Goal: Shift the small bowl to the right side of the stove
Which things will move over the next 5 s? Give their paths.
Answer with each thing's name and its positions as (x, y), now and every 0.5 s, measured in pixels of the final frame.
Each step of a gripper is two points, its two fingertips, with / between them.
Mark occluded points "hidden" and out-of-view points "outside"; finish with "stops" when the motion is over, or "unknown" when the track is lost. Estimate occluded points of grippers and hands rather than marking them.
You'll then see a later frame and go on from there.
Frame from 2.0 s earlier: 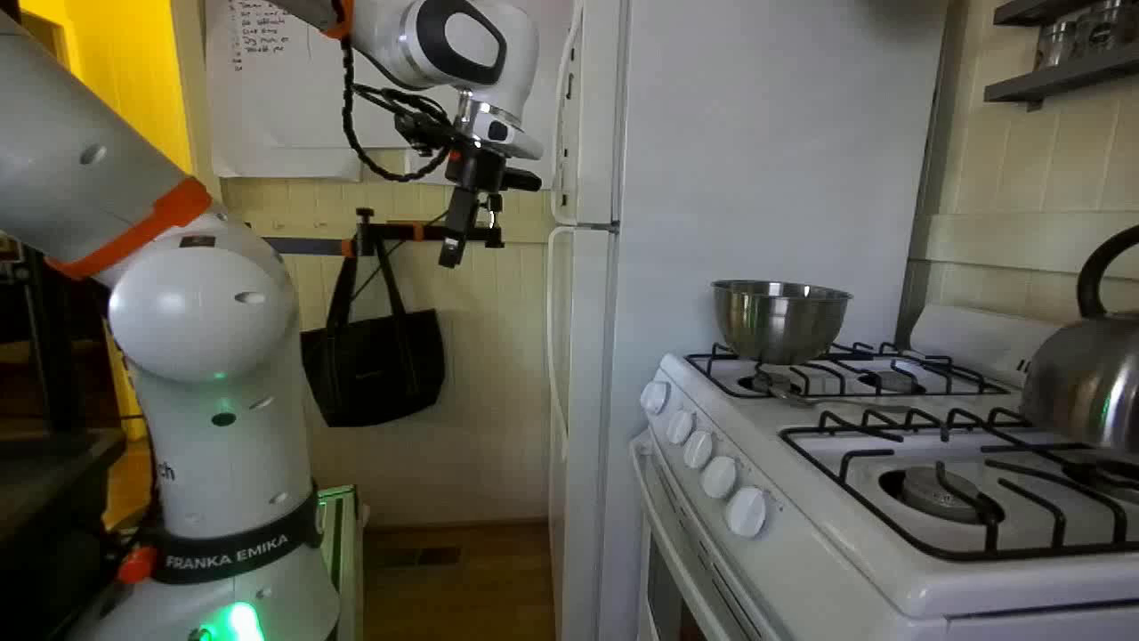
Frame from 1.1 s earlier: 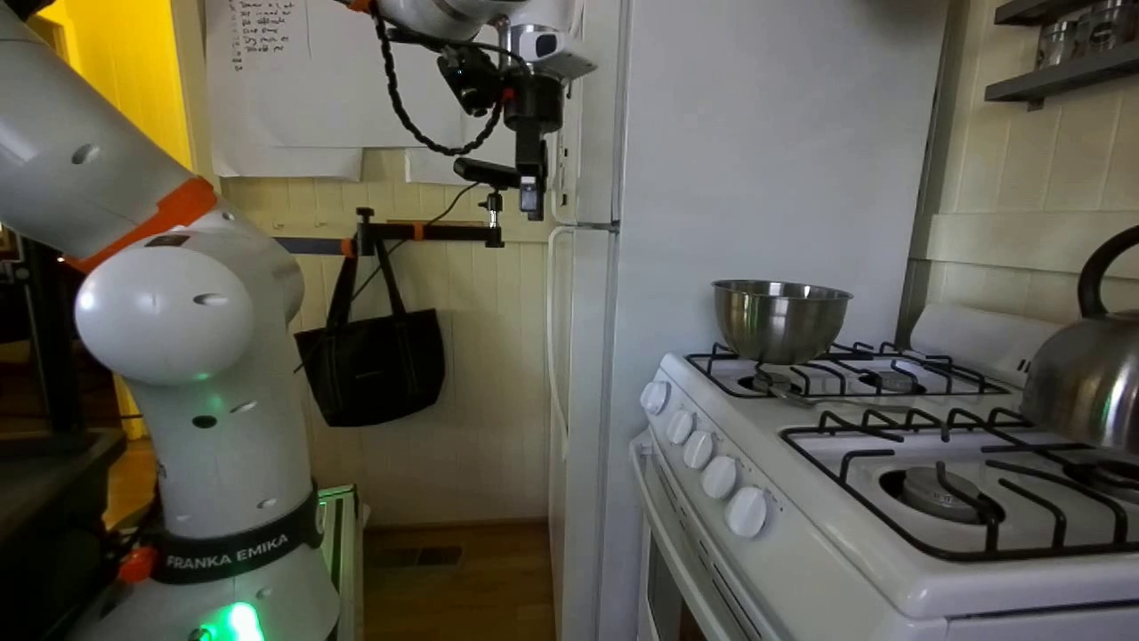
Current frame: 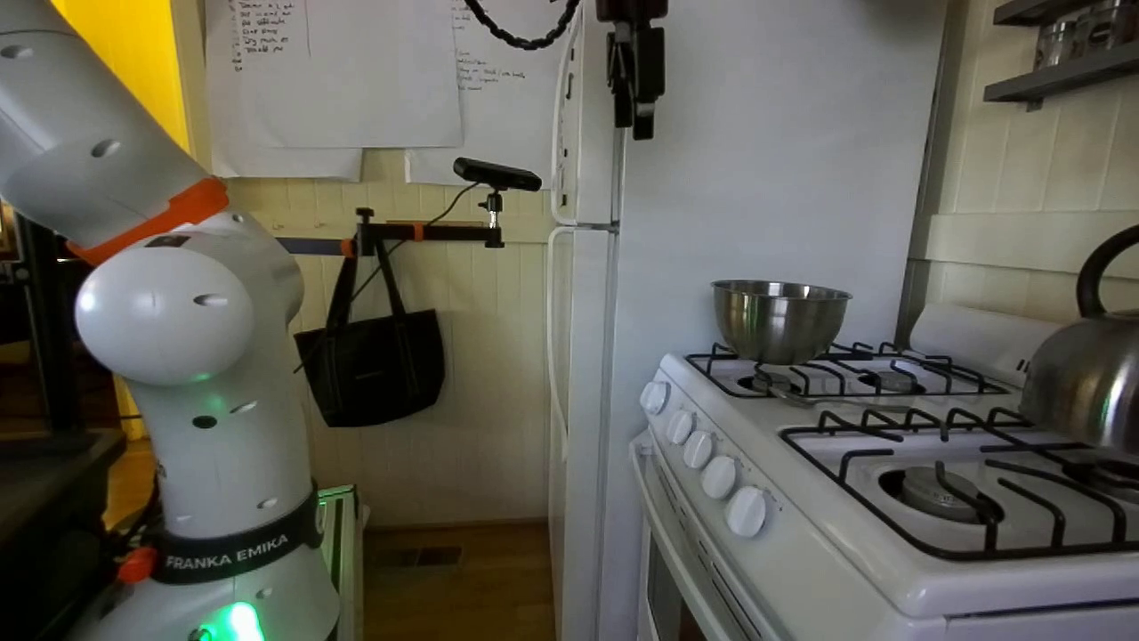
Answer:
gripper: (644, 141)/(625, 131) (709, 126)/(674, 123) (812, 159)/(749, 164) (799, 172)/(737, 181) (811, 209)/(743, 210) (821, 252)/(757, 245) (778, 272)/(729, 260) (779, 278)/(731, 265) (781, 302)/(732, 286) stops

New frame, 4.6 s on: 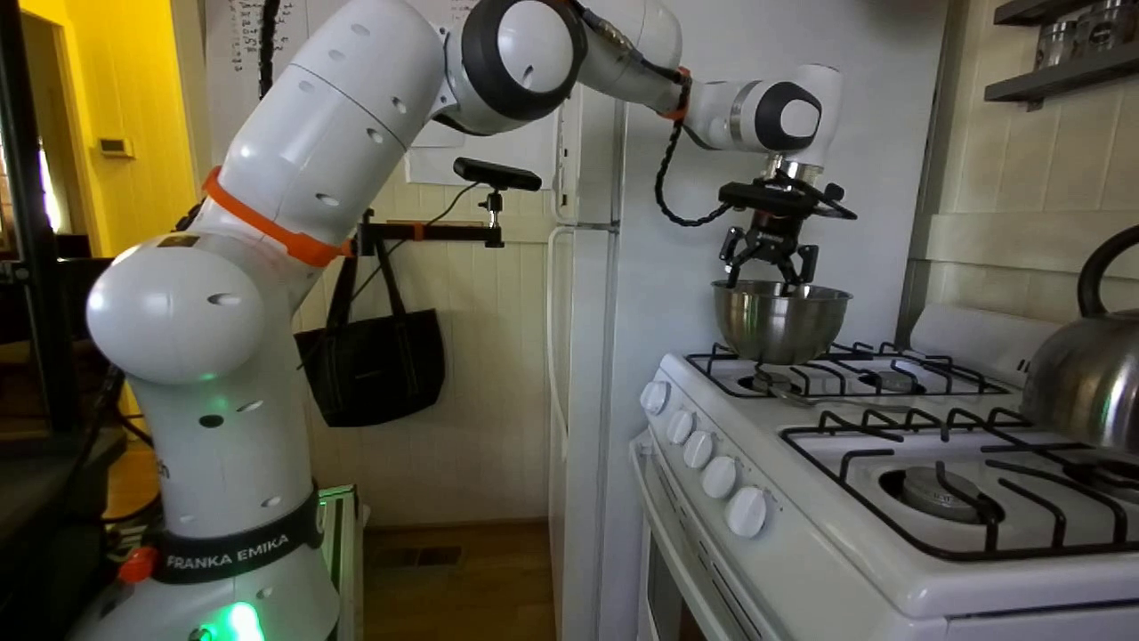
small steel bowl: (781, 317) (784, 318) (787, 319) (791, 320) (797, 320) (794, 320) (794, 302) (802, 263) (817, 212) (842, 209) (836, 274)
gripper: (780, 305)/(732, 290) (775, 308)/(731, 294) (776, 317)/(735, 303) (760, 315)/(742, 309) (753, 303)/(747, 302) (745, 296)/(740, 296) (755, 277)/(750, 278) (759, 245)/(755, 247) (777, 192)/(773, 194) (817, 171)/(814, 174) (833, 238)/(832, 238)

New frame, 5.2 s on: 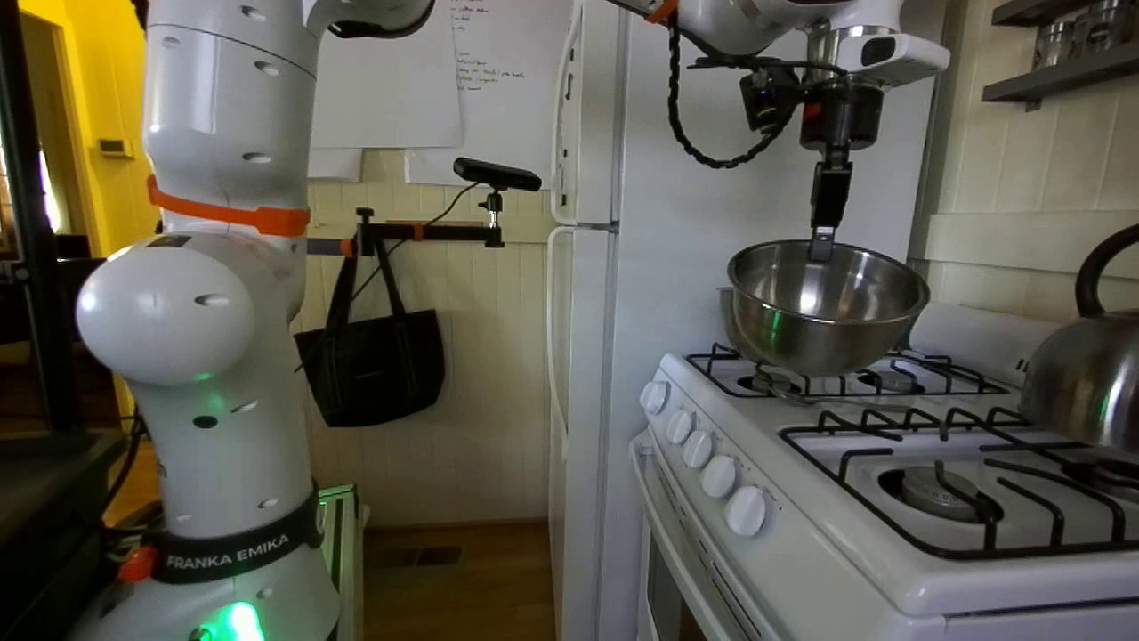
small steel bowl: (828, 306) (853, 335) (936, 342) (975, 360) (984, 371) (989, 381) (955, 387) stops
gripper: (821, 262)/(820, 263) (834, 289)/(832, 290) (902, 294)/(899, 297) (930, 311)/(927, 313) (952, 320)/(948, 322) (948, 336)/(944, 338) (918, 346)/(915, 348) (915, 352)/(912, 353) (922, 345)/(913, 350) (923, 307)/(901, 326) (939, 214)/(892, 241)

